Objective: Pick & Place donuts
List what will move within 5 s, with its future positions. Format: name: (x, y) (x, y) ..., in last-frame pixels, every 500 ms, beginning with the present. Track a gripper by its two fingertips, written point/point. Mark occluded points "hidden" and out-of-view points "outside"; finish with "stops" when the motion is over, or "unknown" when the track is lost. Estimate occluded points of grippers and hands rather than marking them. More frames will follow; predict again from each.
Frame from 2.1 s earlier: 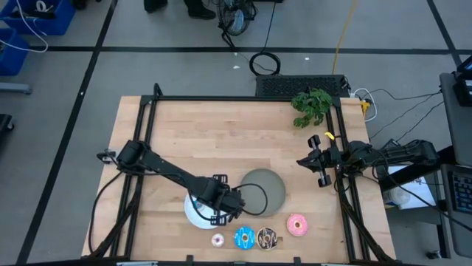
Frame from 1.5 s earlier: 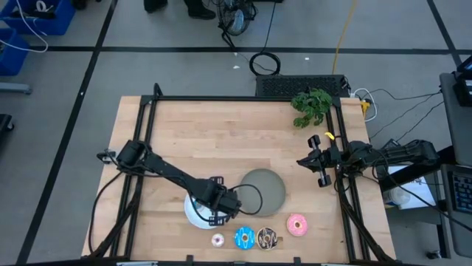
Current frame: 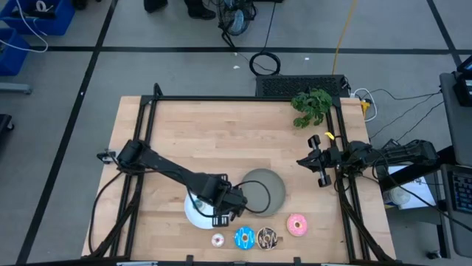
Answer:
robot's left gripper: (226, 199)/(226, 207) (224, 213)/(224, 214) (222, 218)/(222, 218) (222, 235)/(222, 235) (227, 244)/(227, 247) (226, 247)/(226, 247) (222, 242)/(220, 253) (220, 243)/(218, 252) (219, 241)/(217, 249) (219, 245)/(219, 246) (215, 243)/(215, 244)

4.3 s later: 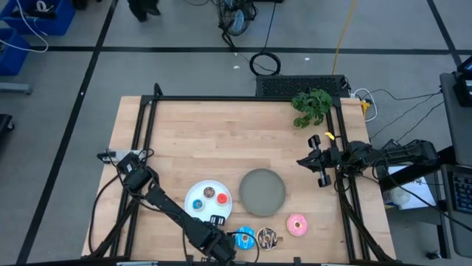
robot's left gripper: (219, 243)/(218, 248) (217, 245)/(217, 245) (210, 227)/(210, 228) (213, 217)/(213, 219) (211, 215)/(211, 217) (210, 214)/(210, 219) (212, 212)/(213, 223) (214, 211)/(214, 220) (215, 220)/(215, 220) (215, 216)/(215, 220) (216, 211)/(217, 222)

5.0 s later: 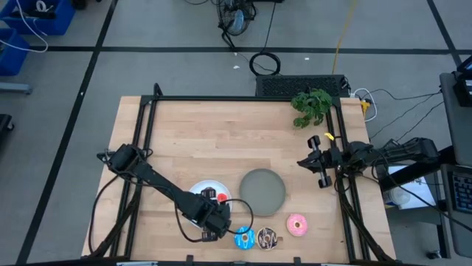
robot's left gripper: (216, 211)/(217, 222) (215, 207)/(215, 217) (215, 206)/(216, 216) (219, 209)/(220, 218) (219, 212)/(221, 221) (223, 214)/(224, 223) (221, 214)/(222, 224) (221, 213)/(222, 223) (229, 210)/(229, 219) (229, 207)/(228, 215) (224, 212)/(223, 218)
robot's right gripper: (298, 164)/(298, 164) (281, 178)/(281, 178) (258, 198)/(258, 198) (240, 208)/(240, 208) (229, 212)/(229, 212) (227, 209)/(227, 209) (220, 213)/(220, 213) (221, 213)/(221, 213) (249, 203)/(249, 203) (278, 186)/(278, 186) (279, 186)/(279, 186)

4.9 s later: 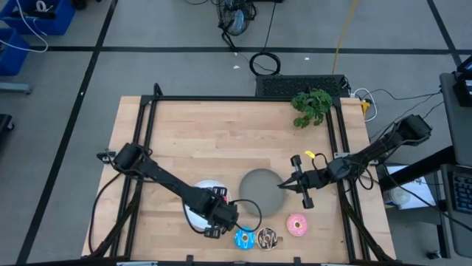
robot's left gripper: (224, 212)/(223, 218) (223, 213)/(222, 219) (222, 212)/(222, 217) (216, 215)/(216, 216) (213, 214)/(213, 214) (206, 217)/(206, 218) (206, 217)/(206, 217) (207, 214)/(206, 220) (207, 209)/(207, 215) (199, 191)/(199, 191) (199, 184)/(199, 184)

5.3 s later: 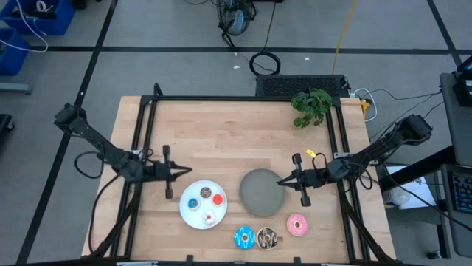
robot's left gripper: (194, 171)/(194, 171) (181, 158)/(181, 158) (183, 156)/(183, 157) (183, 150)/(183, 151) stops
robot's right gripper: (277, 182)/(277, 182) (288, 173)/(288, 173) (293, 170)/(293, 170) (286, 180)/(286, 180) (284, 202)/(284, 202) (292, 215)/(292, 213) (299, 222)/(299, 220) (300, 225)/(301, 216) stops

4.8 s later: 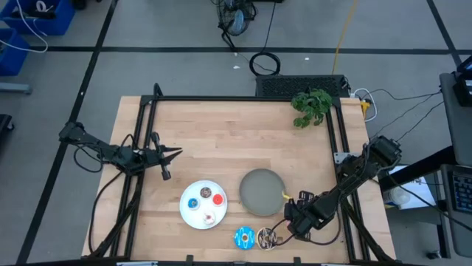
large pink donut: (296, 225) (298, 220) (291, 199) (279, 192) (267, 184) (261, 180) (262, 182) stops
robot's right gripper: (299, 224)/(300, 214) (298, 219)/(298, 218) (290, 201)/(290, 200) (271, 174)/(271, 174) (264, 176)/(264, 175) (259, 179)/(259, 178) (262, 180)/(262, 179) (261, 182)/(261, 178) (260, 180)/(261, 170) (266, 172)/(268, 164) (275, 174)/(275, 174)

